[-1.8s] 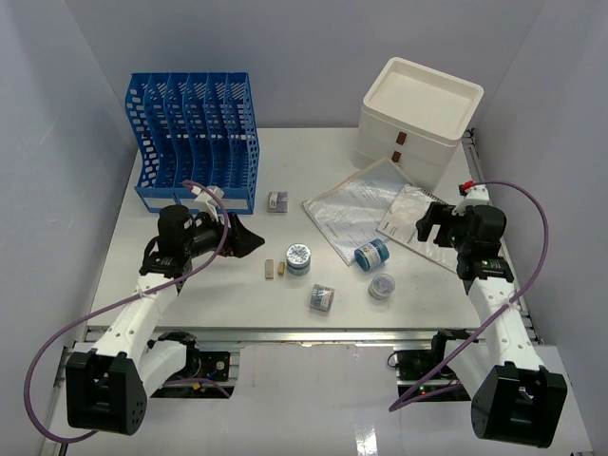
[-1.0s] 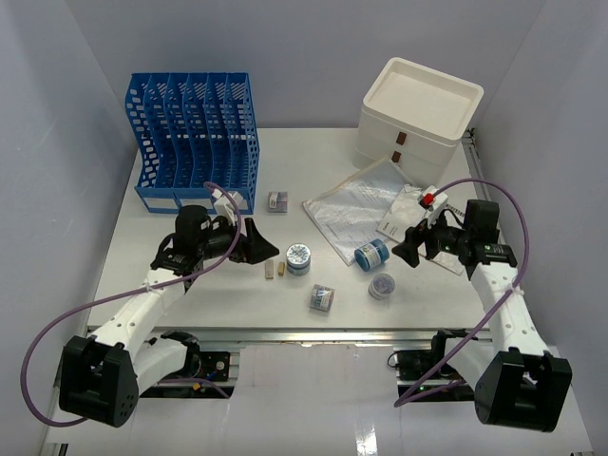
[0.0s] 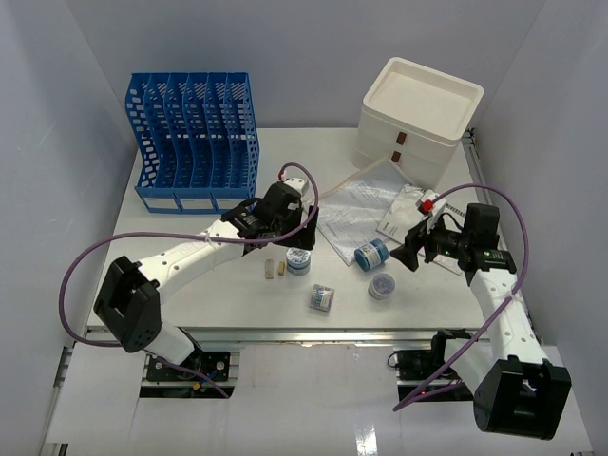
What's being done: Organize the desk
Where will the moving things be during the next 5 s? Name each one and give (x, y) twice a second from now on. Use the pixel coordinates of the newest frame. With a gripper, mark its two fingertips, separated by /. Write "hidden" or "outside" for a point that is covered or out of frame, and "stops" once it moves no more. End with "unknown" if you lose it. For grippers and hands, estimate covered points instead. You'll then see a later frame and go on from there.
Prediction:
translucent zip document pouch: (367, 209) (367, 209) (367, 209) (367, 209) (367, 209) (367, 209) (372, 213) (368, 188) (356, 154) (268, 100) (219, 77)
robot's left gripper: (284, 235)/(313, 241) (312, 197)/(337, 205) (372, 151)/(389, 161) (373, 155)/(391, 168) (341, 156)/(353, 169) (355, 180)/(363, 191) (364, 187)/(364, 187) (364, 162)/(364, 162) (346, 136)/(346, 136) (250, 88)/(250, 88) (186, 54)/(186, 54)
robot's right gripper: (390, 251)/(408, 231) (396, 215)/(418, 201) (410, 223)/(429, 211) (409, 221)/(429, 209) (405, 222)/(424, 208) (405, 223)/(423, 208) stops

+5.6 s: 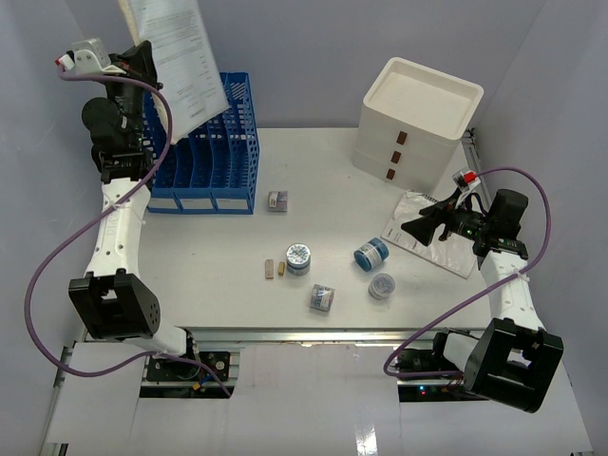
translucent zip document pouch: (177, 63) (179, 60) (175, 58) (162, 48) (170, 53) (182, 71) (195, 90) (201, 104) (201, 114) stops
robot's left gripper: (144, 40)/(144, 40) (143, 38)/(143, 38) (137, 37)/(137, 37) (130, 26)/(130, 26) (135, 27)/(135, 27) (144, 36)/(144, 36) (171, 68)/(171, 68) (191, 114)/(192, 114) (179, 80)/(197, 86) (191, 85)/(191, 85) (186, 93)/(186, 93)

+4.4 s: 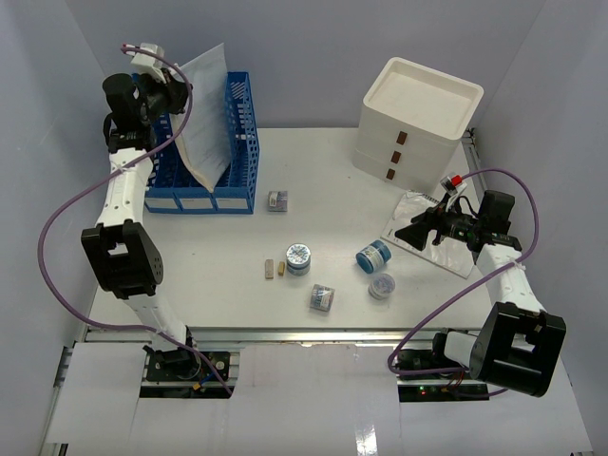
translucent zip document pouch: (201, 120) (199, 117) (200, 115) (203, 114) (209, 122) (214, 130) stops
white spiral notebook: (435, 233) (435, 233) (435, 233) (435, 233) (435, 233) (435, 233) (435, 233) (435, 233) (435, 233) (423, 241) (430, 219)
robot's left gripper: (191, 85)/(191, 85) (188, 94)/(188, 94) (182, 90)/(182, 90) (192, 98)/(192, 98) (182, 98)/(209, 103) (226, 111)/(249, 119) (241, 213)/(261, 217) (233, 254)/(252, 256) (244, 272)/(258, 269) (256, 281)/(264, 275) (266, 273)/(273, 267)
robot's right gripper: (396, 231)/(411, 219) (396, 231)/(411, 219) (396, 231)/(411, 219) (396, 231)/(411, 219) (396, 232)/(411, 219) (402, 228)/(423, 218) (431, 207)/(456, 190) (433, 219)/(451, 201) (434, 224)/(450, 206) (435, 224)/(441, 219) (441, 197)/(442, 197)

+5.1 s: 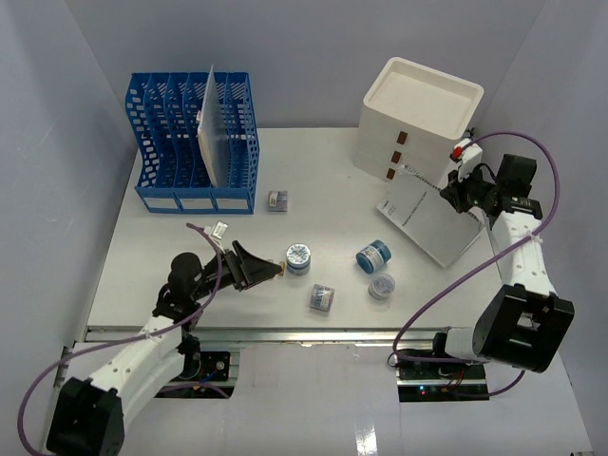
white spiral notebook: (431, 215) (422, 205) (418, 196) (414, 198) (407, 205) (402, 209) (351, 136) (203, 68) (211, 85) (191, 79) (155, 54)
robot's left gripper: (274, 273)/(281, 268) (323, 236)/(335, 234) (357, 203)/(373, 201) (373, 194)/(384, 193) (383, 190)/(385, 189) (382, 194)/(382, 194) (342, 129)/(342, 129) (189, 60)/(189, 60) (182, 79)/(182, 79) (165, 76)/(165, 76) (138, 56)/(138, 56)
robot's right gripper: (441, 192)/(442, 191) (436, 183)/(437, 183) (433, 174)/(433, 174) (425, 179)/(425, 178) (418, 192)/(419, 191) (414, 204)/(430, 196) (410, 216)/(436, 198) (401, 234)/(423, 214) stops

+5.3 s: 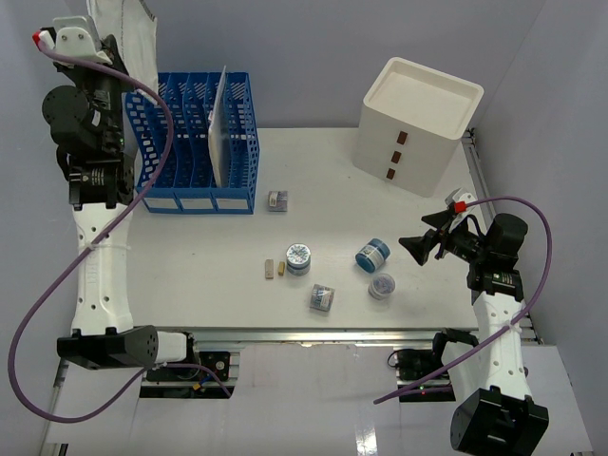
white spiral notebook: (126, 33) (154, 67) (168, 84) (172, 97) (170, 111) (168, 119) (170, 122) (174, 137) (175, 149) stops
robot's left gripper: (109, 34)/(109, 34) (143, 73)/(143, 73) (163, 86)/(163, 86) (170, 93)/(170, 93) (161, 105)/(161, 105) (155, 113)/(155, 113) (154, 111)/(154, 111) (146, 126)/(176, 125) (210, 90)/(235, 94) (370, 135)/(389, 144) (385, 136)/(402, 146)

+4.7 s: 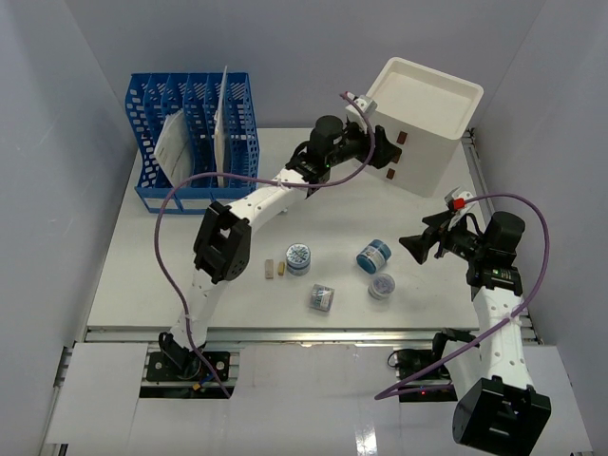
white drawer with brown handle: (415, 122) (415, 122) (415, 122) (413, 125) (395, 149) stops
clear round tub of paper clips: (382, 287) (382, 287) (382, 287) (382, 287) (382, 287) (382, 287) (382, 287) (381, 287) (376, 279) (386, 234) (424, 175)
robot's left gripper: (379, 137)/(398, 148) (385, 138)/(403, 149) (403, 136)/(410, 140) (403, 140)/(403, 140) (379, 170)/(379, 170) (359, 163)/(383, 178) (286, 212)/(312, 225) (255, 253)/(277, 259) (262, 271)/(284, 272) (272, 291)/(293, 291) (277, 298)/(299, 298)
robot's right gripper: (400, 237)/(422, 218) (401, 236)/(423, 218) (401, 234)/(423, 217) (401, 234)/(424, 216) (401, 234)/(425, 216) (388, 251)/(405, 229) (372, 287)/(385, 262) (375, 300)/(386, 272) (379, 298)/(384, 278) (369, 238)/(375, 214) (417, 167)/(440, 155)

